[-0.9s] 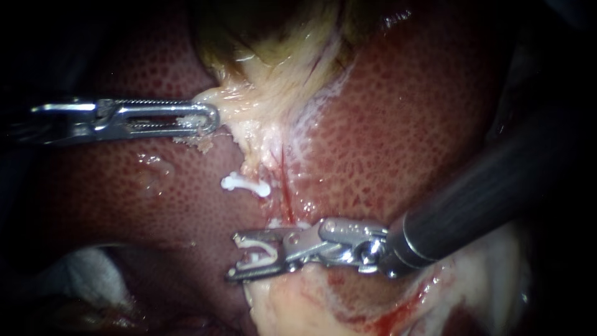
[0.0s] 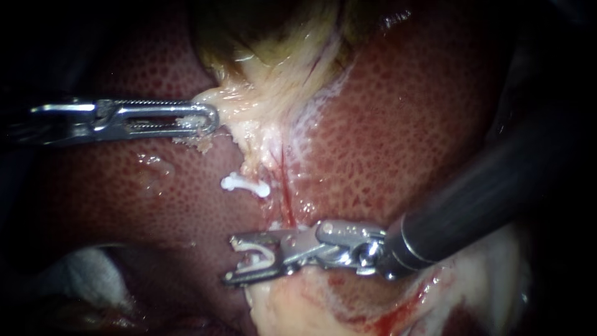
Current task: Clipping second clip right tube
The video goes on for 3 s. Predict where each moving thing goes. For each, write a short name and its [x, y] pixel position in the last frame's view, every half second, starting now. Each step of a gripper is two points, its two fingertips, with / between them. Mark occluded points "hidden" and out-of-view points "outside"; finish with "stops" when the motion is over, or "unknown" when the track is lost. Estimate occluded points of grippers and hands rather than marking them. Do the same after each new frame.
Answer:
white surgical clip: [253, 257] [280, 241] [323, 216] [315, 220] [296, 224] [288, 234] [281, 244]
thin red tube: [289, 207] [287, 206] [288, 207] [288, 207] [285, 207] [282, 210] [278, 212]
right gripper: [232, 242]/[226, 281] [257, 224]/[248, 267] [298, 199]/[294, 241] [293, 204]/[286, 245] [277, 206]/[270, 245] [267, 218]/[262, 256] [256, 230]/[254, 267]

